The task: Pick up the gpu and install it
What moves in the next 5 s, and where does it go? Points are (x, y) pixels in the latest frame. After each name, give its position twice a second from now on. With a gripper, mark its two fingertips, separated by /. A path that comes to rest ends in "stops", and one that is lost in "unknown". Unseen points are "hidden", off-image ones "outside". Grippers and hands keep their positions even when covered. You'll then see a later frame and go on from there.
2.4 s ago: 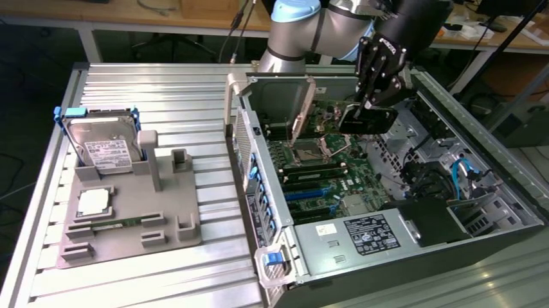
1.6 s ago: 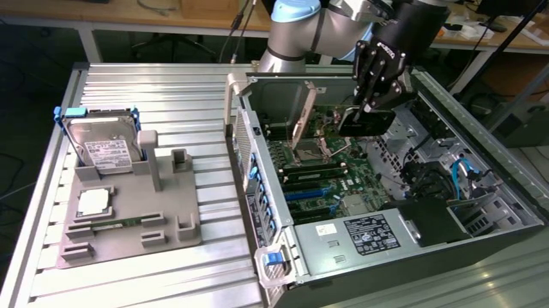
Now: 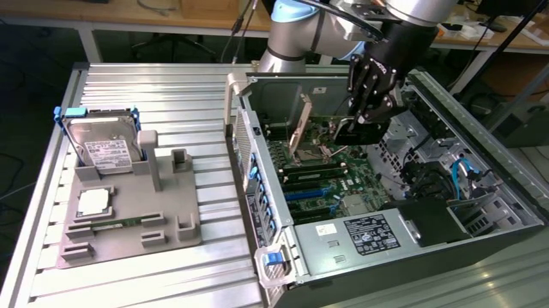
black graphics card with metal bracket: (340, 131) (338, 134) (336, 137) (334, 141) (332, 144) (330, 148) (329, 151) (328, 155) (327, 158) (327, 159) (324, 163)
gripper: (350, 122)/(354, 129) (348, 125)/(351, 132) (345, 128)/(349, 135) (344, 132)/(348, 139) (342, 135)/(346, 142) (339, 141)/(343, 148) (339, 142)/(342, 149) (338, 148)/(342, 155) (338, 150)/(342, 157) (338, 151)/(342, 158) (336, 154)/(339, 162)

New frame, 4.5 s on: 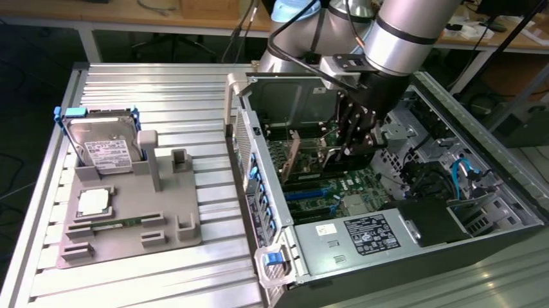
black graphics card with metal bracket: (327, 159) (324, 163) (319, 169) (313, 175) (312, 179) (311, 180) stops
gripper: (338, 151)/(342, 158) (336, 154)/(339, 162) (332, 158)/(335, 165) (321, 166)/(324, 173) (322, 171)/(325, 179) (321, 172)/(324, 180) stops

